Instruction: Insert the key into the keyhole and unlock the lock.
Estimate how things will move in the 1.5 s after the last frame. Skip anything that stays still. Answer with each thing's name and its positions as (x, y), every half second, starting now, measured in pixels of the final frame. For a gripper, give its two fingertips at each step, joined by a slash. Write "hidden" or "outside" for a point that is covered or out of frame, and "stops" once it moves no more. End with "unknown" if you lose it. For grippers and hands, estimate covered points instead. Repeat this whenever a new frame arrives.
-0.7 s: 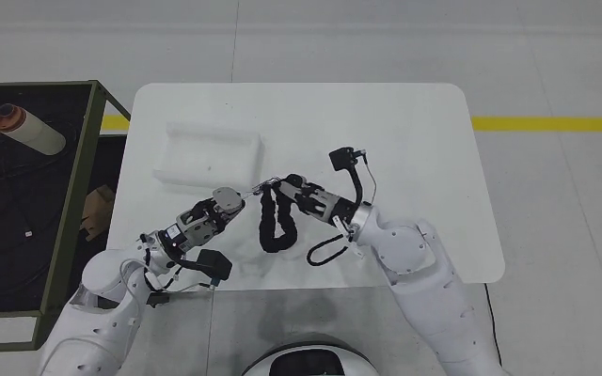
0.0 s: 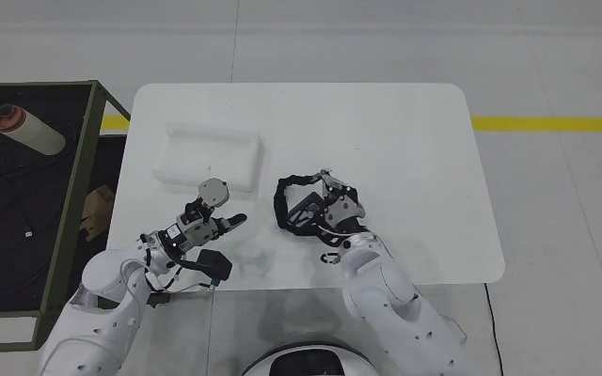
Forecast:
small metal key: (327, 171) hidden hidden (298, 158)
robot's right gripper: (326, 177)/(327, 177) (322, 177)/(323, 176) (325, 170)/(345, 157) (311, 183)/(371, 159)

